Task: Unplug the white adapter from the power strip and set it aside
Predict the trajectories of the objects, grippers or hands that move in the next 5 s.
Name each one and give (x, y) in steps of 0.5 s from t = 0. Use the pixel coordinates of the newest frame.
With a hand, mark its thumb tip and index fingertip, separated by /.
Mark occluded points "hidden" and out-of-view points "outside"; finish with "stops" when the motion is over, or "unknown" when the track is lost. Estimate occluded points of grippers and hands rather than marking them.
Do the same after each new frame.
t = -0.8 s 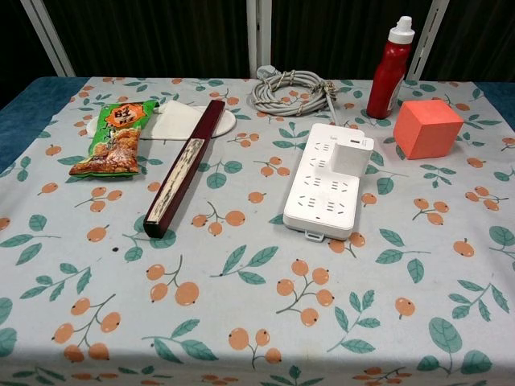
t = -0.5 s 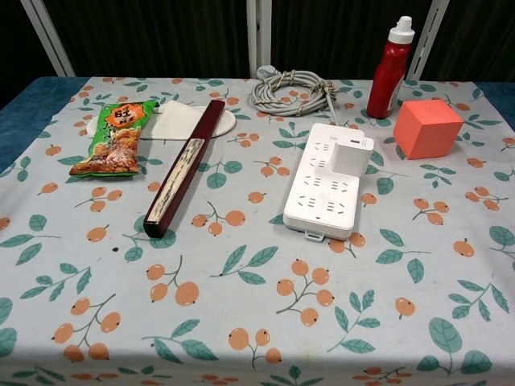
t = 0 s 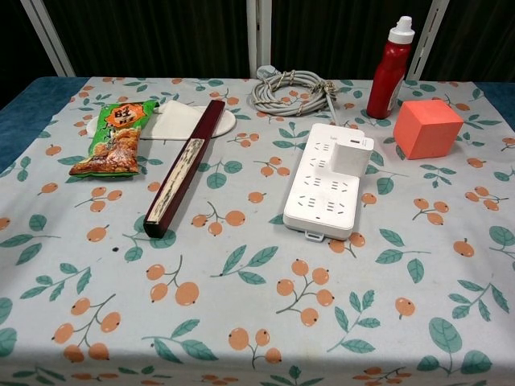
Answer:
white adapter: (352, 156) (352, 156) (352, 156) (352, 156) (352, 156) (354, 156) (356, 155) (359, 155) (367, 141) (403, 146) (460, 194)
left robot hand: outside outside (213, 252)/(305, 185) (247, 263)/(335, 200) (262, 273)/(344, 204) (270, 269)/(346, 206) (274, 266)/(346, 207) (272, 266)/(342, 206) (267, 266)/(337, 204) (229, 231)/(306, 151) (145, 162)/(204, 61)
right robot hand: outside outside (395, 139)/(341, 71) (360, 156)/(306, 101) (351, 166)/(308, 131) (351, 168)/(323, 149) (351, 168)/(333, 159) (354, 166)/(336, 157) (356, 151)/(345, 145) (392, 149)/(384, 147) (425, 156)/(401, 140)

